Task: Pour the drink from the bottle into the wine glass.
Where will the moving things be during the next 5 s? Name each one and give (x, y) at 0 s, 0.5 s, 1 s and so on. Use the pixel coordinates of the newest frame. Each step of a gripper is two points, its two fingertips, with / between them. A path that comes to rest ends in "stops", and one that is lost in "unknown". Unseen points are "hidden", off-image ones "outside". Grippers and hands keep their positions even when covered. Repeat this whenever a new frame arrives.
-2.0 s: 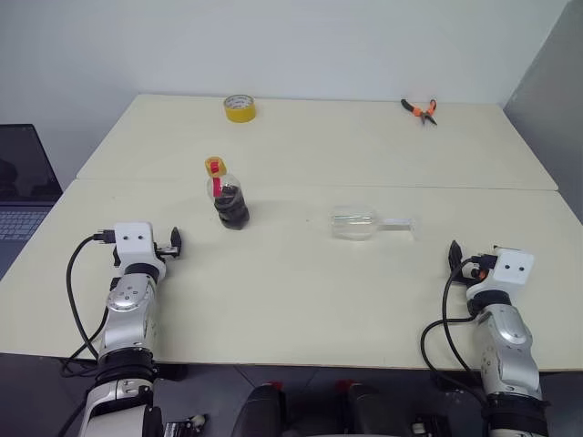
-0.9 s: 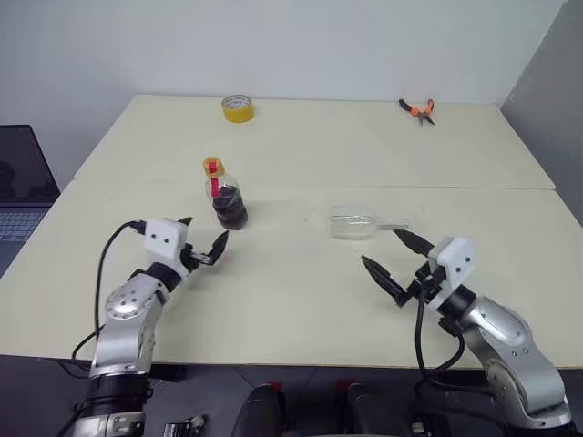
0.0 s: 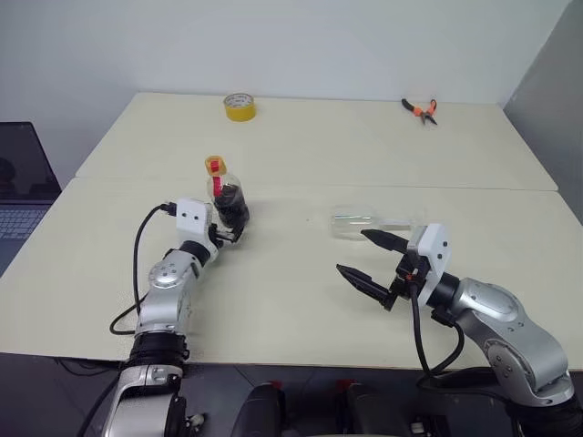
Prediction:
plastic bottle of dark drink: (227, 197) (227, 197) (235, 198) (259, 198) (289, 214) (293, 216) (294, 216) (294, 213) (288, 208) (291, 208) (294, 208)
yellow bottle cap with red mark: (214, 166) (214, 166) (231, 168) (262, 171) (301, 188) (306, 191) (309, 191) (305, 189) (295, 183) (301, 181) (305, 181)
left gripper: (210, 202)/(248, 211) (213, 193)/(252, 199) (221, 191)/(252, 197) (246, 192)/(271, 204) (278, 208)/(301, 221) (281, 210)/(305, 224) (282, 210)/(305, 224) (281, 209)/(304, 223) (276, 204)/(300, 218) (280, 202)/(303, 216) (283, 203)/(306, 217)
right gripper: (336, 264)/(360, 231) (334, 264)/(359, 230) (334, 260)/(360, 229) (325, 216)/(357, 189) (288, 189)/(323, 175) (284, 188)/(320, 178) (295, 188)/(312, 180) (293, 193)/(301, 176) (306, 218)/(325, 188) (289, 188)/(322, 174) (285, 180)/(321, 168)

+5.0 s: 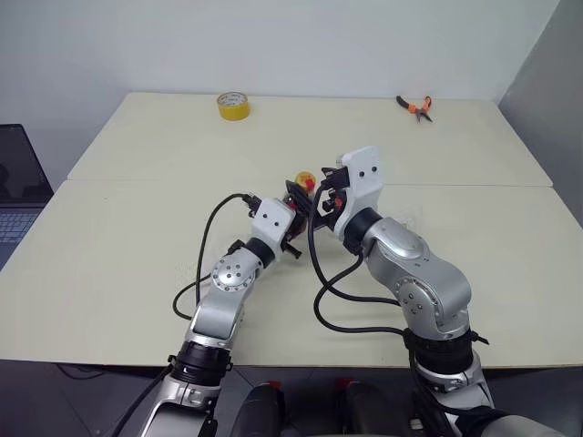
right gripper: (285, 180)/(321, 168) (292, 183)/(313, 171) (291, 181)/(302, 167) (292, 189)/(312, 165) (291, 183)/(321, 162) (301, 181)/(331, 164) (300, 181)/(331, 164) (296, 179)/(327, 161) (295, 178)/(326, 161) (327, 187)/(358, 171) (296, 186)/(327, 166)

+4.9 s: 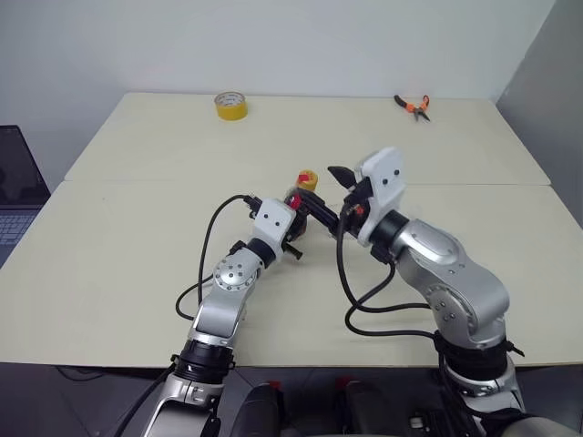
plastic bottle of dark drink: (295, 206) (296, 206) (298, 205) (299, 205) (299, 205) (299, 205) (299, 205) (281, 196) (276, 194) (262, 191) (233, 183)
yellow bottle cap with red mark: (307, 180) (308, 178) (309, 179) (309, 178) (310, 177) (311, 174) (338, 178) (445, 243) (439, 266) (438, 270) hidden
left gripper: (284, 201)/(306, 215) (284, 201)/(307, 214) (286, 200)/(309, 212) (287, 200)/(310, 211) (287, 200)/(310, 211) (286, 200)/(309, 211) (286, 199)/(309, 211) (268, 195)/(293, 205) (263, 192)/(289, 201) (248, 188)/(274, 196) (219, 182)/(245, 186)
right gripper: (296, 188)/(327, 168) (296, 179)/(327, 161) (317, 188)/(348, 171) (316, 194)/(343, 179) (306, 184)/(330, 175) (299, 174)/(321, 171) (324, 179)/(346, 171) (432, 240)/(454, 238) (426, 264)/(454, 259) (413, 265)/(450, 254) (328, 243)/(357, 212)

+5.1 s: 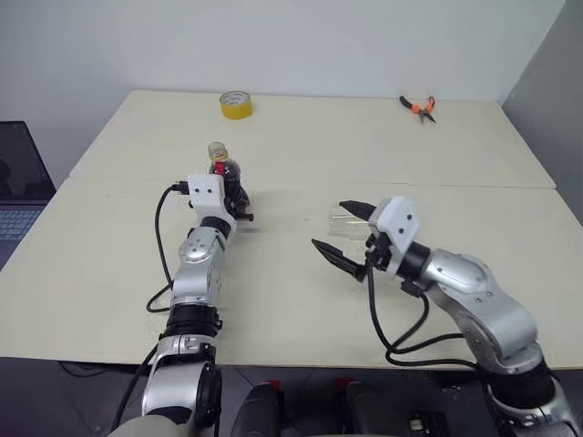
clear wine glass: (370, 223) (370, 223) (370, 223) (370, 223) (370, 223) (369, 223) (368, 221) (363, 203) (330, 188) (335, 200) (339, 207)
left gripper: (213, 180)/(240, 184) (219, 179)/(245, 183) (217, 189)/(261, 193) (240, 195)/(277, 209) (263, 202)/(293, 224) (278, 211)/(299, 243) (276, 209)/(292, 246) (269, 197)/(289, 231) (254, 205)/(271, 240) (243, 197)/(261, 234) (234, 190)/(253, 229)
right gripper: (311, 239)/(339, 203) (295, 239)/(322, 204) (299, 236)/(327, 200) (335, 236)/(357, 202) (371, 236)/(387, 203) (385, 234)/(398, 204) (383, 228)/(392, 202) (385, 211)/(389, 198) (328, 211)/(339, 208) (321, 222)/(337, 219) (313, 234)/(339, 226)

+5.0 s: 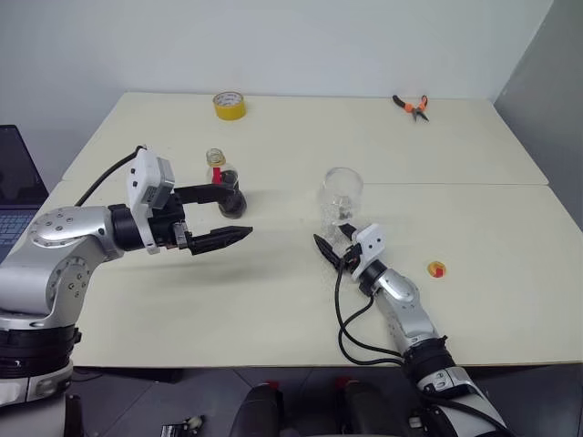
plastic bottle of dark drink: (228, 185) (228, 185) (228, 185) (230, 185) (232, 185) (234, 185) (239, 182) (244, 178) (295, 148) (302, 140) (311, 141)
left gripper: (234, 190)/(253, 229) (235, 193)/(255, 230) (235, 196)/(257, 232) (230, 198)/(258, 225) (221, 197)/(255, 215) (211, 197)/(252, 206) (220, 185)/(255, 193) (229, 176)/(255, 182) (283, 146)/(303, 161) (290, 133)/(303, 153) (301, 126)/(304, 150)
right gripper: (313, 234)/(339, 226) (322, 251)/(348, 234) (331, 269)/(356, 243) (341, 272)/(366, 241) (341, 267)/(368, 232) (342, 263)/(369, 224) (341, 253)/(370, 214) (340, 244)/(372, 204) (333, 230)/(367, 194) (334, 210)/(373, 181) (339, 213)/(377, 184)

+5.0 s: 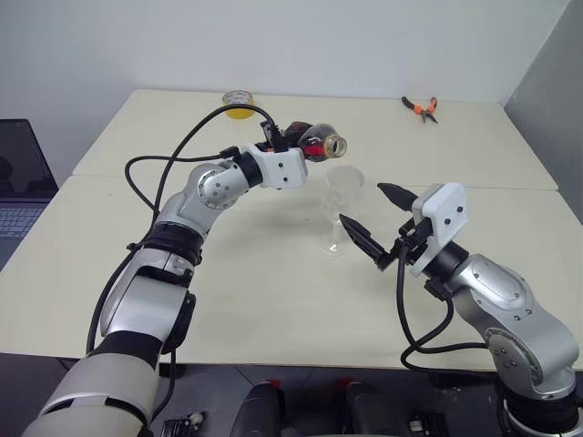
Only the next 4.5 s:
plastic bottle of dark drink: (311, 141) (312, 137) (314, 134) (313, 132) (312, 132) (310, 130) (310, 128) (310, 128) (309, 137) (308, 141)
left gripper: (301, 126)/(304, 150) (311, 123)/(301, 146) (317, 120)/(302, 142) (316, 120)/(300, 140) (316, 121)/(300, 140) (313, 118)/(297, 138) (312, 116)/(296, 137) (312, 116)/(296, 137) (311, 127)/(297, 147) (298, 133)/(304, 155)
right gripper: (339, 213)/(377, 184) (332, 214)/(370, 185) (332, 216)/(369, 186) (331, 217)/(368, 186) (330, 217)/(368, 187) (330, 218)/(367, 188) (330, 218)/(367, 188) (331, 219)/(367, 189) (331, 219)/(367, 189) (322, 216)/(361, 183)

